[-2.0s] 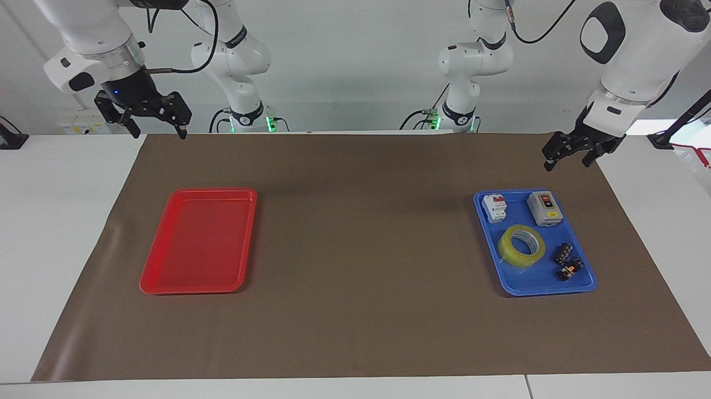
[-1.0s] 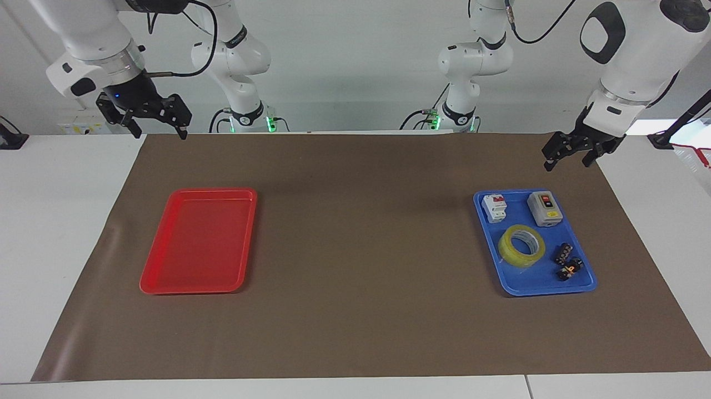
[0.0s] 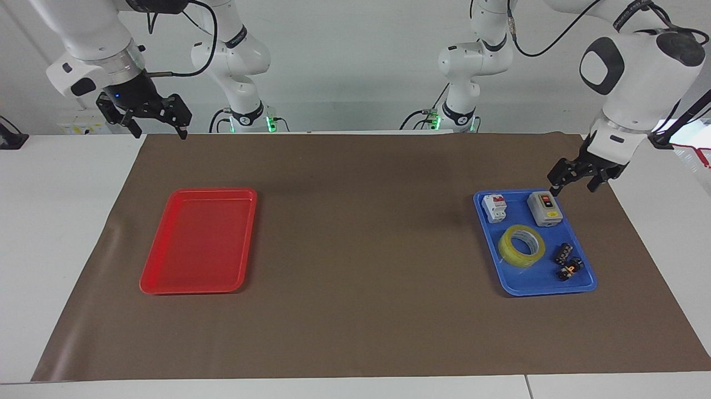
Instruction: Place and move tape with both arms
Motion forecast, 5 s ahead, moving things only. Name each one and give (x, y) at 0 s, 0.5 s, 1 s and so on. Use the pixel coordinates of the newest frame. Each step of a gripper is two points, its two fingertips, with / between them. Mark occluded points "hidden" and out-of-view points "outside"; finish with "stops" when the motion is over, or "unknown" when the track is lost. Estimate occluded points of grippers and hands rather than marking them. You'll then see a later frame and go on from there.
yellow tape roll: (521, 245) (521, 245) (521, 245) (521, 245) (522, 245) (524, 245) (500, 240) (434, 232) (392, 230) (374, 229) (369, 227)
robot's left gripper: (556, 192)/(591, 188) (548, 238)/(580, 234) (540, 249)/(571, 245) (528, 244)/(556, 240) (531, 244)/(540, 243) (535, 244)/(541, 243) (523, 235)/(529, 234) (442, 229)/(448, 227) (402, 226)/(409, 224) (384, 228)/(391, 226) (376, 226)/(393, 222)
robot's right gripper: (140, 135)/(183, 136) (140, 135)/(183, 136) (140, 135)/(183, 136) (140, 135)/(183, 136) (140, 135)/(183, 136) (140, 135)/(183, 136) (140, 135)/(183, 136) (140, 135)/(183, 136) (132, 141)/(176, 142) (133, 142)/(177, 144) (147, 153)/(189, 153)

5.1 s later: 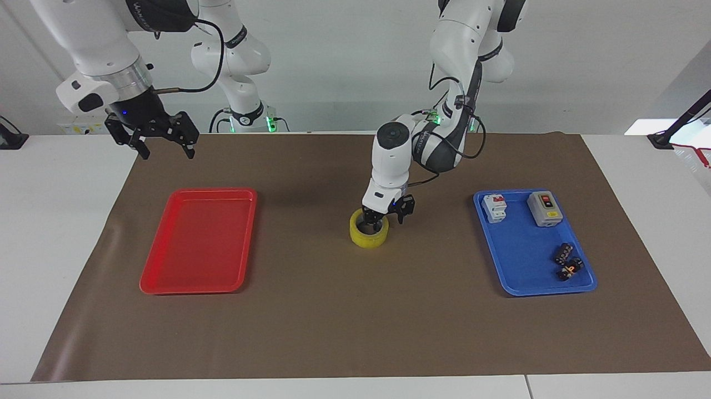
yellow tape roll: (369, 227) (369, 227) (369, 227) (369, 227) (369, 227) (369, 227) (369, 227) (368, 227) (344, 221) (300, 213) (214, 215)
robot's left gripper: (376, 227)/(398, 222) (421, 223)/(452, 216) (475, 217)/(507, 210) (518, 198)/(551, 193) (534, 185)/(567, 179) (548, 167)/(581, 162) (552, 159)/(586, 155) stops
robot's right gripper: (148, 156)/(190, 156) (220, 194)/(260, 193) (298, 216)/(334, 215) (341, 226)/(373, 224) (339, 232)/(368, 227) (344, 234)/(364, 230) (346, 234)/(361, 231) (347, 235)/(360, 232) (346, 233)/(353, 232) (277, 217)/(286, 217) (190, 223)/(199, 222)

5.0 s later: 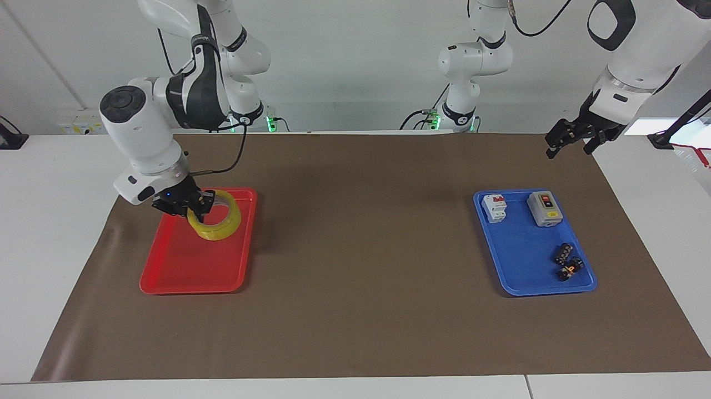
yellow tape roll: (214, 215) (202, 223) (203, 224) (207, 230) stops
robot's right gripper: (192, 221)/(201, 221) (182, 230)/(190, 229) (185, 230)/(192, 229) (188, 236)/(196, 235) (176, 236)/(202, 234) (177, 220)/(211, 224) (145, 156)/(182, 164) (141, 128)/(180, 135) stops

